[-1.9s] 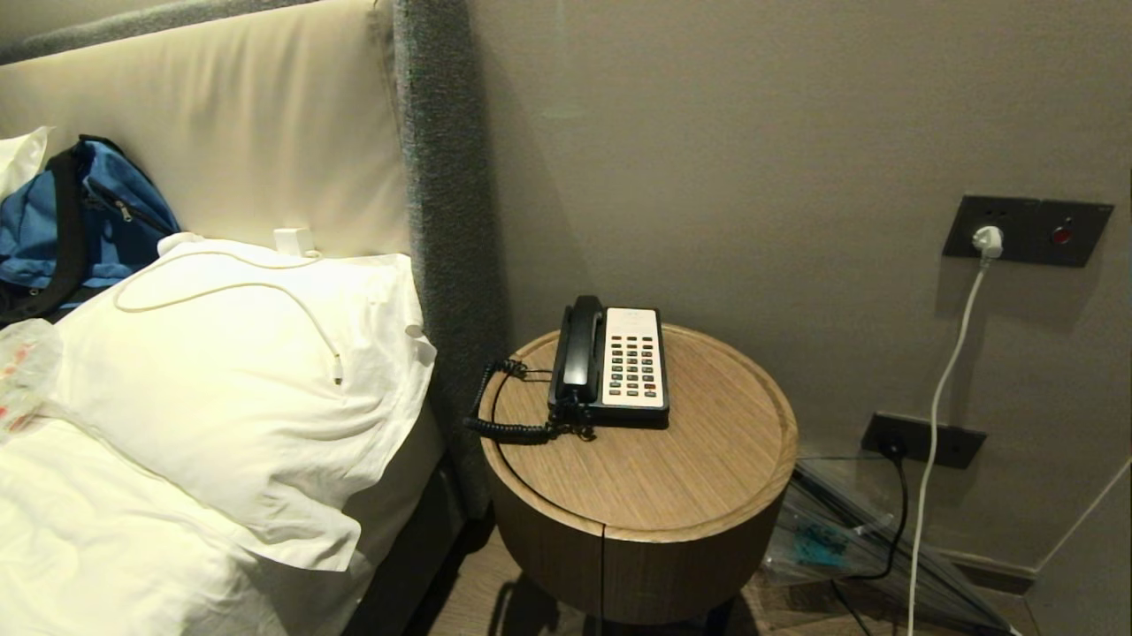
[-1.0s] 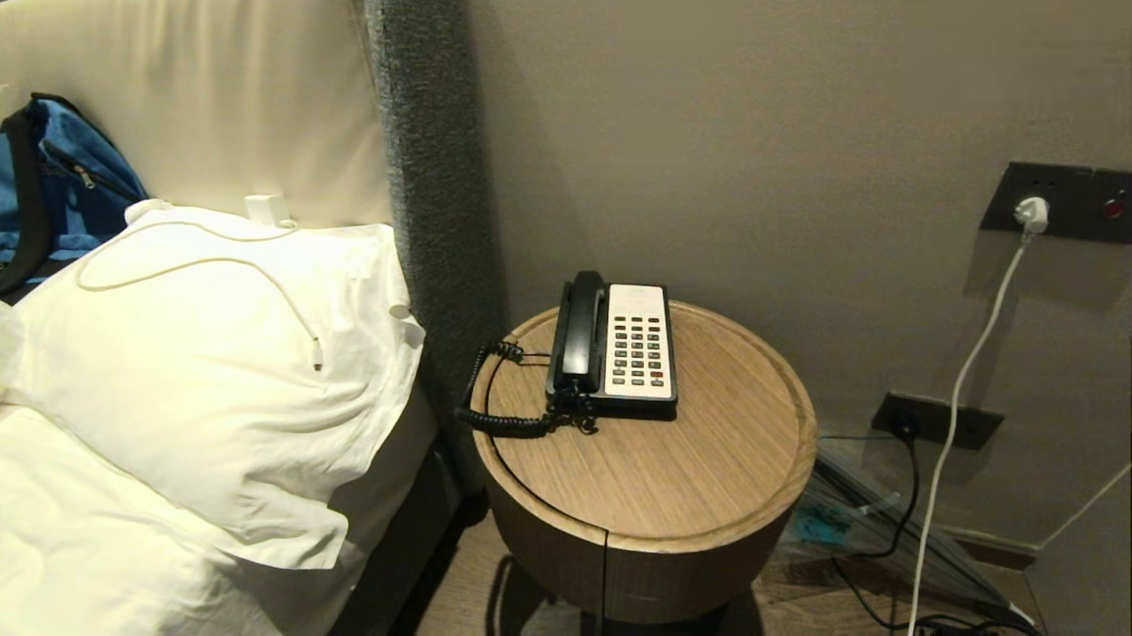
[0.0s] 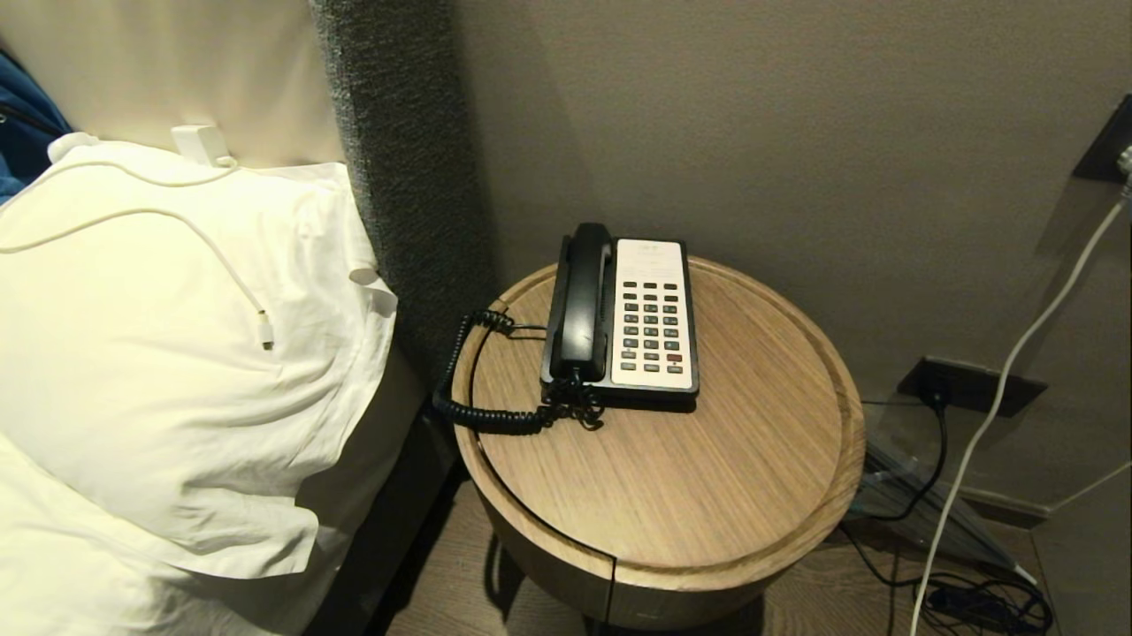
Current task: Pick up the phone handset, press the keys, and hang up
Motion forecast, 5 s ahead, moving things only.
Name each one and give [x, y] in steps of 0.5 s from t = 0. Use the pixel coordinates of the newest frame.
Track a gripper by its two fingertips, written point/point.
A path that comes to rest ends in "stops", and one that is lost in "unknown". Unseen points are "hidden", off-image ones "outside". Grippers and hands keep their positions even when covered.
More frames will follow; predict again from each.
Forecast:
robot's left gripper: outside outside outside [123, 188]/[127, 188] [439, 231]/[443, 231] [511, 271]/[514, 272] [551, 272]/[555, 273] [564, 265]/[615, 272] [531, 267]/[616, 285] [513, 275]/[605, 297] [512, 286]/[605, 290]

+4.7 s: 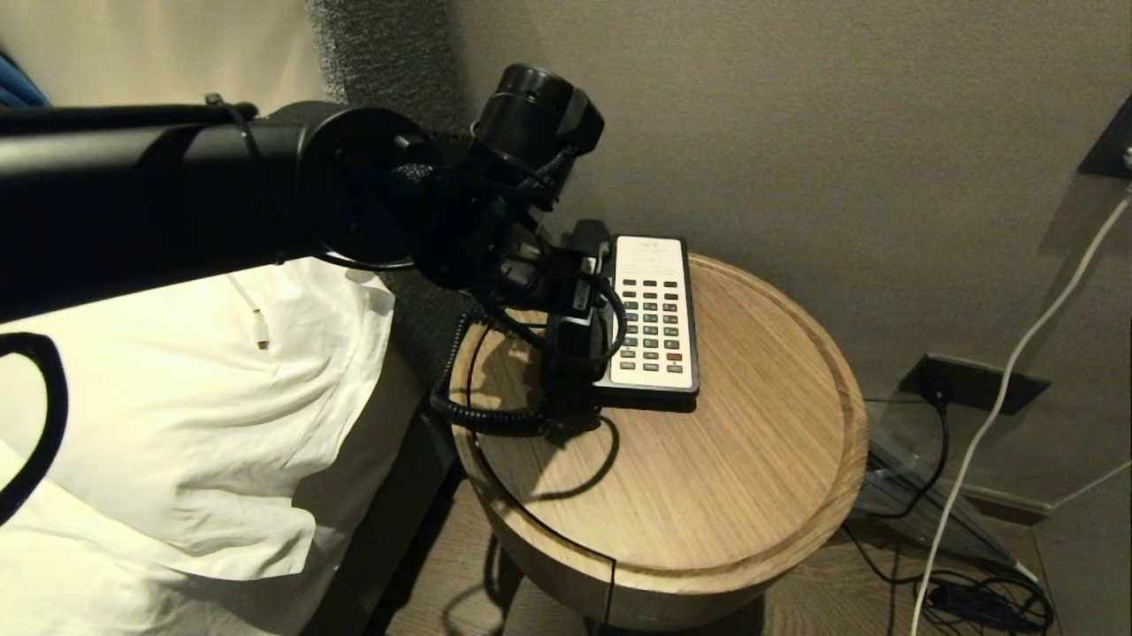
black phone handset: [582, 302] [582, 302] [582, 302] [582, 303] [583, 305] [575, 296] [556, 246] [470, 222] [373, 203] [275, 188] [151, 222]
robot's left gripper: [508, 279]/[599, 295] [517, 290]/[611, 294] [530, 295]/[625, 301] [554, 302]/[604, 307] [565, 303]/[601, 307] [557, 286]/[594, 290] [536, 244]/[578, 242] [508, 170]/[555, 151] [437, 179]/[482, 142] [285, 190]/[304, 124] [171, 234]/[165, 167]

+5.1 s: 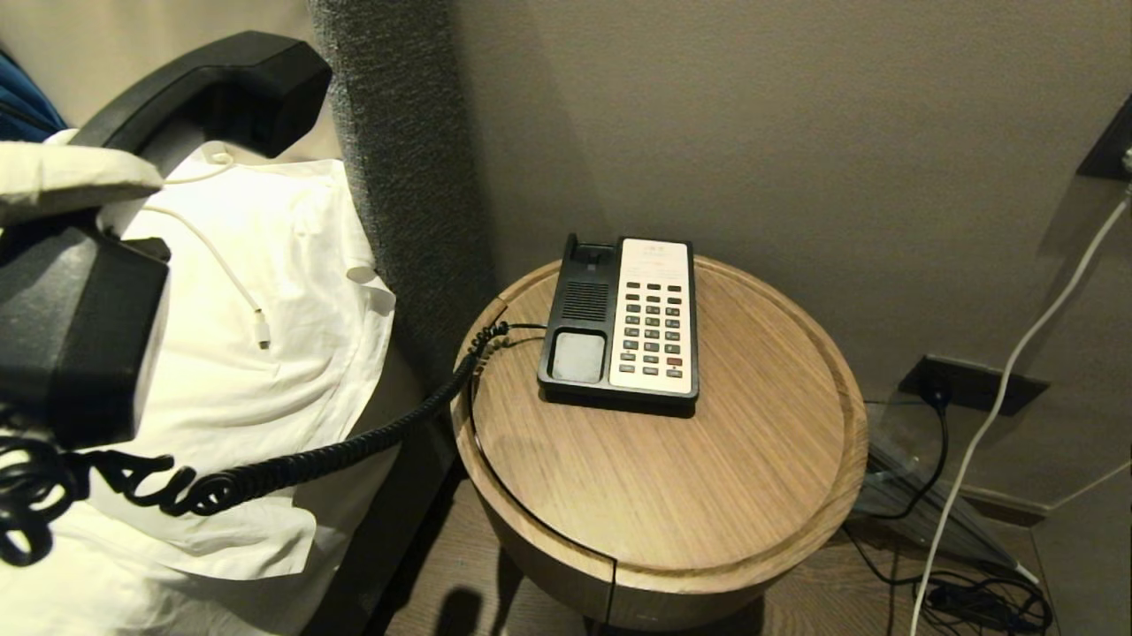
black phone handset: [134, 226] [90, 247] [65, 242] [47, 196] [67, 216] [69, 227] [62, 242] [60, 244] [57, 253] [64, 261] [67, 271]
robot's left gripper: [158, 240]/[149, 172] [78, 285]/[47, 219] [54, 278]/[13, 206] [36, 231]/outside [55, 254]/[9, 176] [53, 266]/[7, 190] [50, 281]/[3, 209] [47, 283]/outside [46, 292]/outside [54, 302]/[11, 235] [62, 314]/[21, 251]
robot's right gripper: outside outside outside [897, 302]/[899, 302] [718, 311]/[721, 311] [682, 307]/[684, 307] [672, 303]/[674, 303] [679, 291]/[681, 291] [680, 290]/[682, 290] [689, 303]/[691, 303] [687, 300]/[689, 300]

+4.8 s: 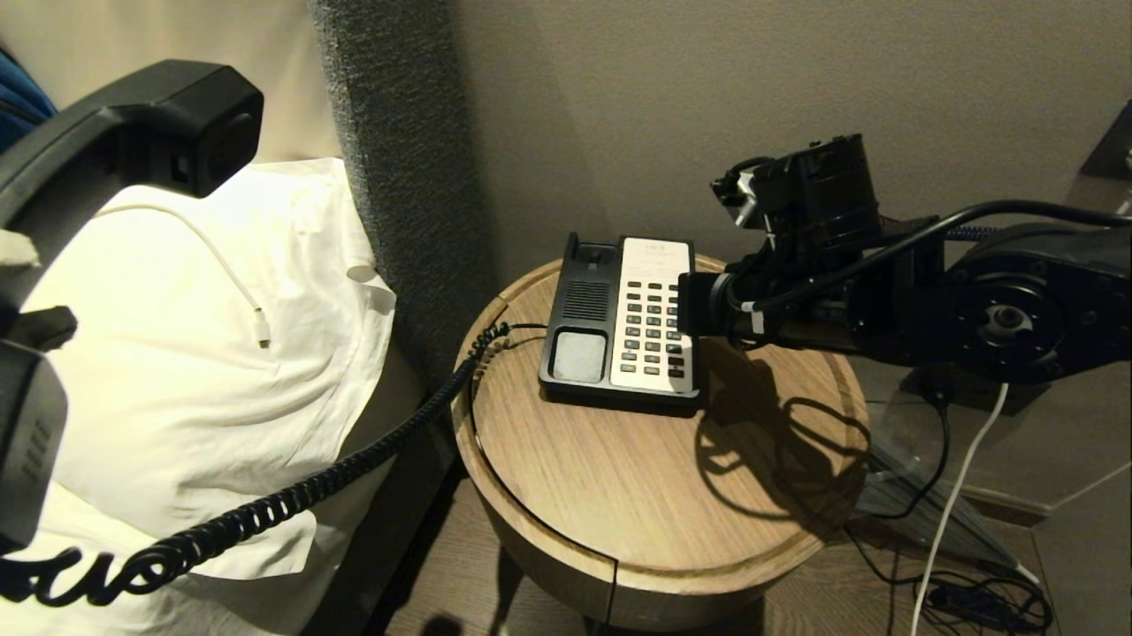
black phone handset: [67, 267] [67, 278] [69, 284] [69, 295] [67, 303] [64, 308] [66, 318] [69, 328] [68, 334] [67, 337] [67, 343]
robot's left gripper: [59, 306]/[18, 241] [57, 318]/[13, 254] [60, 323]/[17, 262] [59, 331]/[17, 271] [60, 341]/[18, 284] [54, 344]/[11, 286] [54, 351]/[10, 295] [59, 366]/[20, 314] [58, 370]/[17, 319] stops
robot's right gripper: [688, 301]/[690, 301] [684, 304]/[686, 304] [680, 307]/[682, 307] [685, 323]/[688, 323] [689, 326]/[691, 326] [682, 328]/[684, 328] [683, 332]/[685, 332] [690, 354]/[692, 354] [691, 341]/[694, 341] [681, 318]/[683, 318] [667, 321]/[669, 321]

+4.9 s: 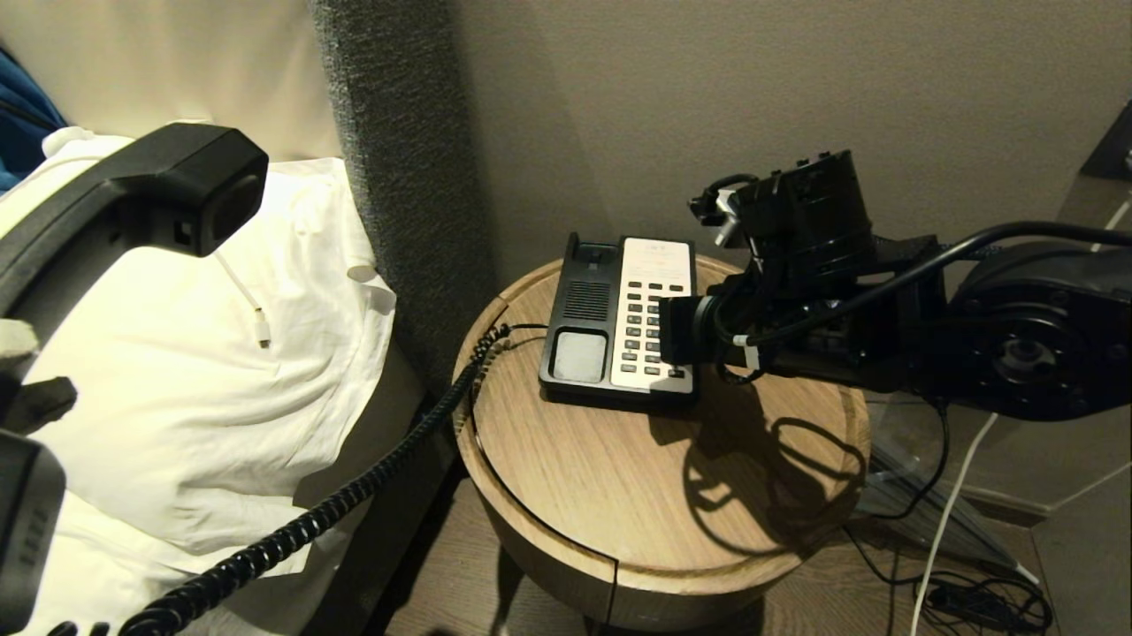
black phone handset: [67, 343] [67, 347] [64, 354] [62, 359] [63, 370] [65, 381] [69, 387] [73, 391] [75, 397] [78, 404] [86, 419]
robot's left gripper: [60, 376]/[21, 327] [59, 381]/[20, 332] [58, 387]/[19, 340] [52, 390]/[10, 343] [57, 406]/[14, 362] [56, 414]/[12, 372] [56, 415]/[12, 373] [65, 422]/[25, 383] [67, 429]/[28, 390] [69, 432]/[31, 394] [80, 446]/[46, 411]
robot's right gripper: [668, 321]/[671, 321] [661, 326]/[663, 325] [659, 335]/[661, 335] [664, 348]/[666, 348] [666, 359]/[668, 358] [666, 344]/[669, 344] [661, 323]/[663, 322] [645, 329]/[647, 329] [637, 332]/[640, 332] [637, 344]/[639, 343] [640, 328]/[643, 328]

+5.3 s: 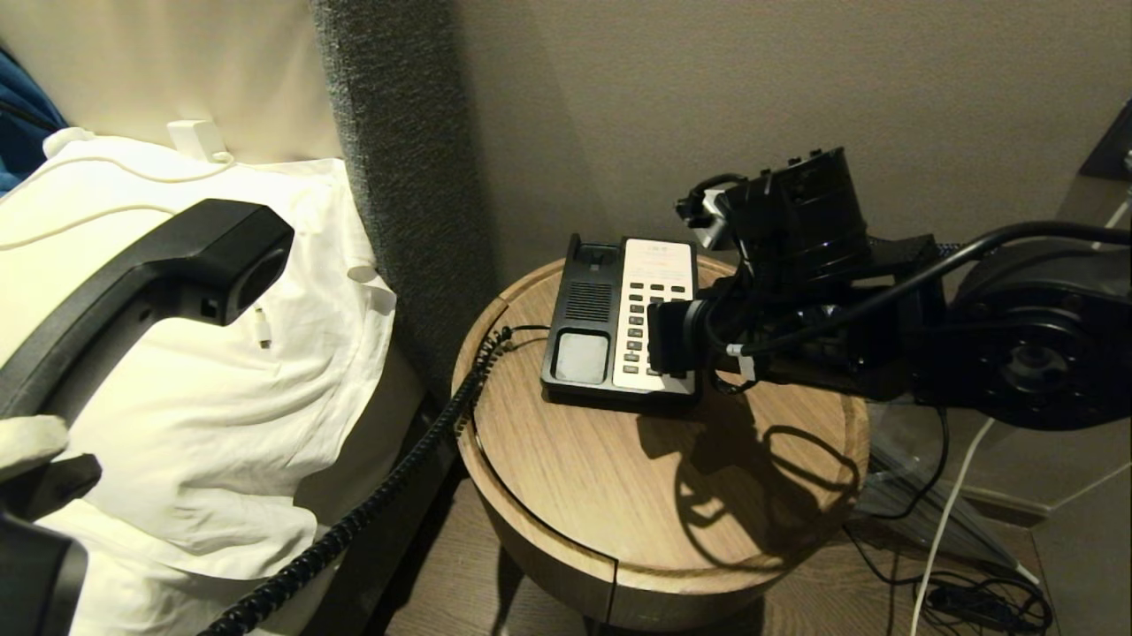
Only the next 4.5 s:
black phone handset: [90, 428] [94, 436] [94, 443] [99, 453] [98, 457] [98, 459] [97, 462] stops
robot's left gripper: [86, 454]/[55, 421] [89, 461]/[59, 429] [86, 468]/[54, 438] [92, 477]/[61, 449] [92, 483]/[60, 456] [90, 483]/[58, 456] [90, 485]/[57, 458] [90, 489]/[58, 463] [86, 494]/[52, 470] [93, 484]/[64, 461]
robot's right gripper: [656, 326]/[659, 326] [688, 329]/[690, 329] [704, 346]/[706, 346] [699, 364]/[701, 363] [692, 365]/[695, 365] [687, 369]/[689, 368] [686, 377]/[689, 376] [691, 394]/[693, 393] [700, 392]/[703, 391] [733, 351]/[735, 350]

